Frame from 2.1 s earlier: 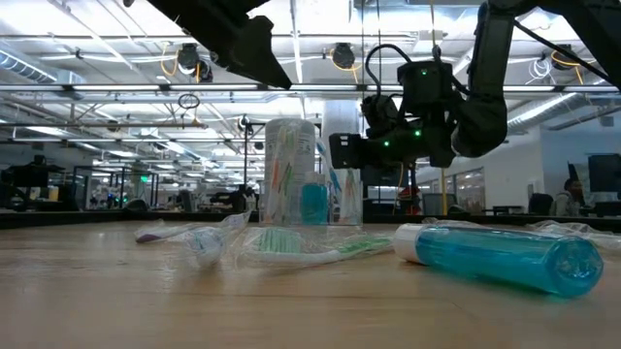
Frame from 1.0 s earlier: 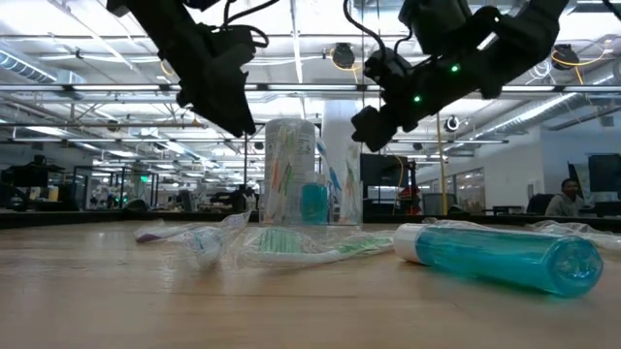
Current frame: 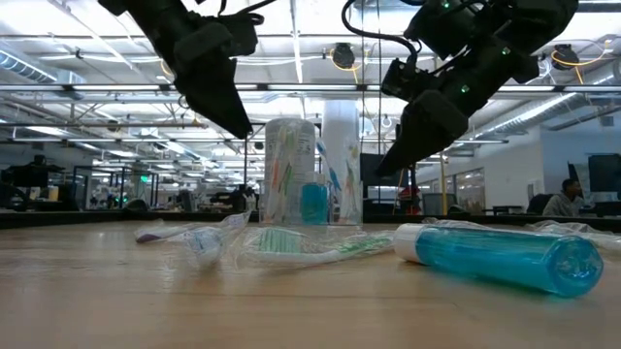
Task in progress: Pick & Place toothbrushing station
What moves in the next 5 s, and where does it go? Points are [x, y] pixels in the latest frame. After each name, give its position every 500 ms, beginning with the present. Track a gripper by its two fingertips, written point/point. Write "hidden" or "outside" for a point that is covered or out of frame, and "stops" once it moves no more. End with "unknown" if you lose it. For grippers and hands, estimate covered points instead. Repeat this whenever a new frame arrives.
wrapped purple toothbrush: [190, 228] [190, 228] [190, 228] [195, 213] [199, 199] [229, 155] [275, 117] [278, 158] [274, 177] stops
robot's left gripper: [245, 135]/[249, 130] [241, 139]/[244, 134] [223, 202]/[236, 201] [219, 231]/[237, 233] [229, 227]/[234, 228] [260, 125]/[262, 125] [288, 72]/[289, 72] [293, 115]/[293, 115] [283, 140]/[284, 141] [277, 141]/[279, 142] [271, 138]/[278, 144]

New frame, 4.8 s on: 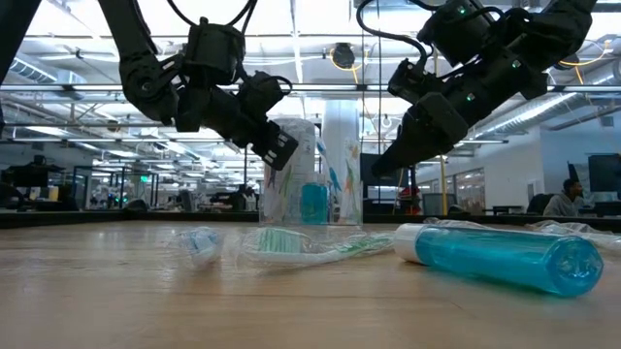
blue mouthwash bottle: [501, 256] [501, 256] [501, 256] [501, 256] [501, 256] [501, 256] [501, 256] [501, 256] [501, 256] [480, 254] [479, 251]
robot's left gripper: [276, 139]/[280, 141] [265, 134]/[278, 145] [261, 122]/[275, 127] [273, 142]/[279, 137] [277, 139]/[280, 132] [276, 141]/[279, 133] [242, 170]/[227, 173] [221, 169]/[209, 181] [213, 171]/[203, 181] stops
robot's right gripper: [375, 169]/[376, 170] [374, 168]/[375, 169] [374, 167]/[374, 168] [373, 167]/[373, 167] [386, 161]/[376, 165] [368, 139]/[363, 148] [351, 127]/[354, 138] [296, 54]/[305, 80] [359, 146]/[394, 177] [388, 194]/[422, 218] [412, 192]/[438, 213]

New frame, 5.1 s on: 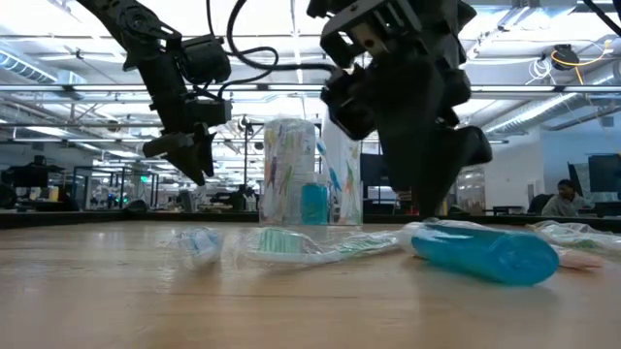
blue mouthwash bottle: [480, 251] [480, 252] [476, 254] [416, 209] [356, 164] [320, 142] [319, 151] [320, 162] [321, 174] [323, 186] [322, 192]
robot's left gripper: [211, 175]/[202, 183] [211, 175]/[202, 183] [211, 175]/[203, 183] [211, 175]/[203, 183] [214, 176]/[205, 183] [213, 177]/[208, 182] [208, 179]/[207, 182] [209, 179]/[208, 182] [214, 176]/[213, 180] stops
robot's right gripper: [409, 188]/[433, 208] [418, 207]/[444, 222] [410, 247]/[433, 264] [384, 240]/[396, 252] [322, 141]/[328, 150] [306, 110]/[313, 110] [314, 117]/[321, 117] [329, 133]/[336, 133] [321, 133]/[328, 134] [320, 146]/[329, 146] [316, 141]/[329, 139]

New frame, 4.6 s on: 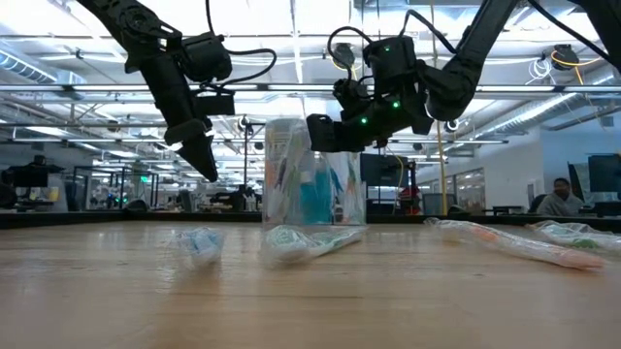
wrapped orange toothbrush: hidden hidden hidden hidden hidden hidden hidden hidden hidden [578, 194] [408, 110]
wrapped orange and white toothbrush: [515, 244] [515, 244] [515, 244] [515, 244] [515, 244] [515, 244] [515, 244] [515, 244] [515, 244] [515, 244] [476, 242]
wrapped green toothbrush: [580, 236] [580, 236] [580, 236] [580, 236] [580, 236] [580, 236] [580, 236] [580, 236] [580, 236] [580, 236] [397, 230]
robot's right gripper: [319, 146]/[330, 146] [315, 137]/[327, 135] [386, 160]/[398, 160] [595, 171]/[617, 167] outside outside outside outside outside [588, 203]/[590, 204] [370, 42]/[370, 43]

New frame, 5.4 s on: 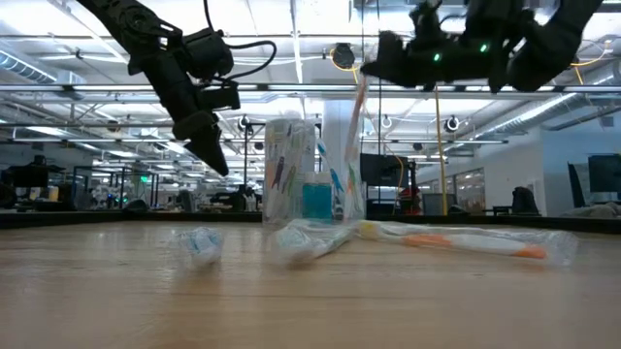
wrapped orange toothbrush: [356, 118] [355, 174] stops
wrapped green toothbrush: [351, 229] [351, 229] [351, 229] [351, 229] [351, 229] [352, 228] [348, 222] [320, 198] [256, 126] [262, 145] [270, 162]
robot's left gripper: [226, 171]/[225, 173] [228, 170]/[227, 172] [232, 168]/[231, 169] [277, 146]/[282, 139] [308, 188]/[316, 184] [302, 233]/[310, 230] [305, 232]/[306, 231] [283, 180]/[283, 180] [239, 89]/[239, 89] [250, 107]/[250, 107] [271, 125]/[270, 127]
robot's right gripper: [365, 68]/[366, 69] [360, 135]/[362, 135] [361, 129]/[370, 128] [377, 100]/[385, 99] [392, 79]/[400, 79] stops

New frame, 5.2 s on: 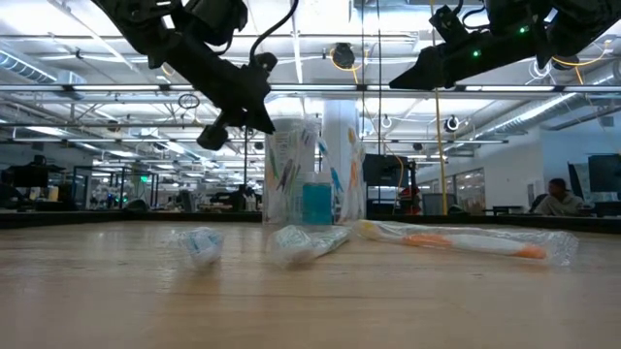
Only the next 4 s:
wrapped orange and white toothbrush: [466, 241] [466, 241] [466, 241] [466, 241] [466, 241] [466, 241] [452, 240] [416, 210] [364, 140]
robot's left gripper: [274, 129]/[272, 130] [265, 130]/[264, 133] [268, 130]/[263, 141] [283, 90]/[284, 104] [256, 139]/[251, 143] [235, 157]/[230, 158] stops
robot's right gripper: [392, 82]/[400, 81] [392, 82]/[400, 81] [392, 82]/[400, 81] [389, 78]/[394, 78] [361, 82]/[366, 84] [387, 186]/[391, 195] [367, 230]/[368, 238] [355, 200]/[355, 201] [335, 78]/[335, 78]

